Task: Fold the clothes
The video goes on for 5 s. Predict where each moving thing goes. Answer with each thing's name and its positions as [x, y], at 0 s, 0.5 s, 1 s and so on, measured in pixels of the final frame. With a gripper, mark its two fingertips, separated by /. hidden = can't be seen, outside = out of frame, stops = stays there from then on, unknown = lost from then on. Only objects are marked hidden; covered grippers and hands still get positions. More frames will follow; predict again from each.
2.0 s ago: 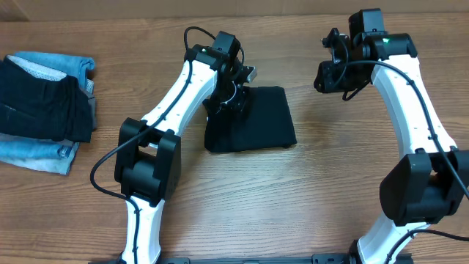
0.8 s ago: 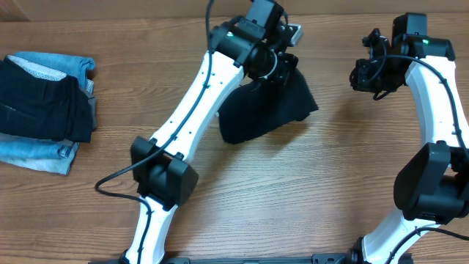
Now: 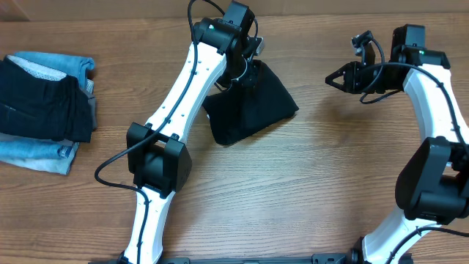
folded black garment: [251, 103] [243, 108] [234, 111] [227, 113] [221, 115] [216, 116] stops
robot's left gripper: [253, 87]/[253, 87] [243, 96]/[243, 96] [226, 100]/[226, 100] [219, 100]/[219, 100] [209, 113]/[209, 113] [181, 114]/[202, 119] [172, 98]/[175, 98] [212, 102]/[212, 102] [176, 85]/[176, 85] [195, 120]/[195, 120] [202, 123]/[202, 123]
robot's right gripper: [327, 81]/[327, 81] [305, 85]/[305, 85] [270, 93]/[270, 93] [237, 105]/[237, 105] [237, 115]/[237, 115] [239, 113]/[239, 113] stops

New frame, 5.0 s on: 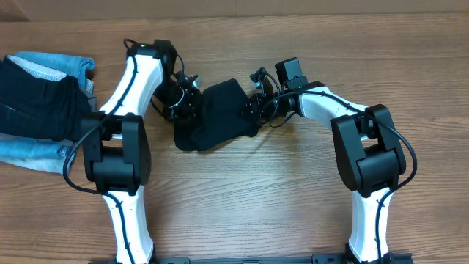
robot's left gripper: [202, 123]/[202, 123] [200, 107]/[200, 107] [172, 96]/[172, 96] [166, 126]/[196, 117] [170, 124]/[199, 119] [202, 125]/[218, 121] [194, 98]/[197, 98] outside outside outside [27, 71]/[69, 75]
robot's right gripper: [241, 113]/[241, 113] [241, 113]/[241, 113] [241, 113]/[241, 113] [241, 113]/[241, 113] [240, 113]/[240, 113] [240, 112]/[240, 112] [289, 70]/[291, 70] [349, 81]/[354, 83] [365, 78]/[371, 80] stops

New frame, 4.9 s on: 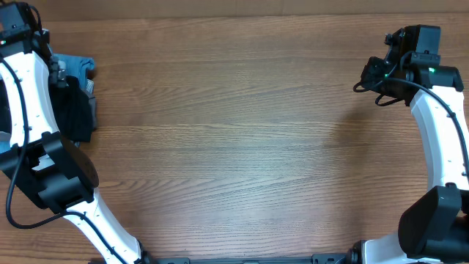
folded black garment: hidden [33, 66] [29, 72] [21, 78] [24, 78] [28, 78] [32, 78] stops
robot's left gripper: [5, 76]/[50, 82] [32, 62]/[61, 59] [23, 73]/[23, 73] [30, 135]/[30, 135] [19, 87]/[21, 84] [65, 65]/[68, 62] [65, 52]/[67, 49] [4, 128]/[39, 94] stops
robot's right gripper: [365, 75]/[372, 78] [364, 80]/[371, 83] [362, 83]/[371, 87] [362, 82]/[372, 86] [362, 83]/[371, 87] [361, 83]/[372, 88] [357, 82]/[376, 90] [351, 75]/[384, 89] [351, 75]/[384, 89] [354, 59]/[393, 70] [341, 159]/[381, 149]

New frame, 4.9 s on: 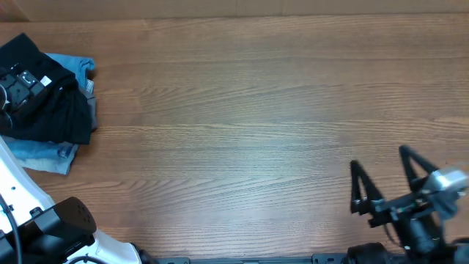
robot's left gripper: [2, 128]/[38, 95] [2, 129]/[38, 95] [2, 129]/[38, 95] [2, 129]/[38, 95] [10, 118]/[51, 85] [62, 132]/[116, 115] [109, 132]/[143, 116] [120, 154]/[150, 140] [121, 165]/[151, 152] [111, 159]/[152, 154] [111, 159]/[152, 154]
robot's right gripper: [357, 155]/[402, 144] [325, 149]/[361, 137] [321, 152]/[355, 147] stops

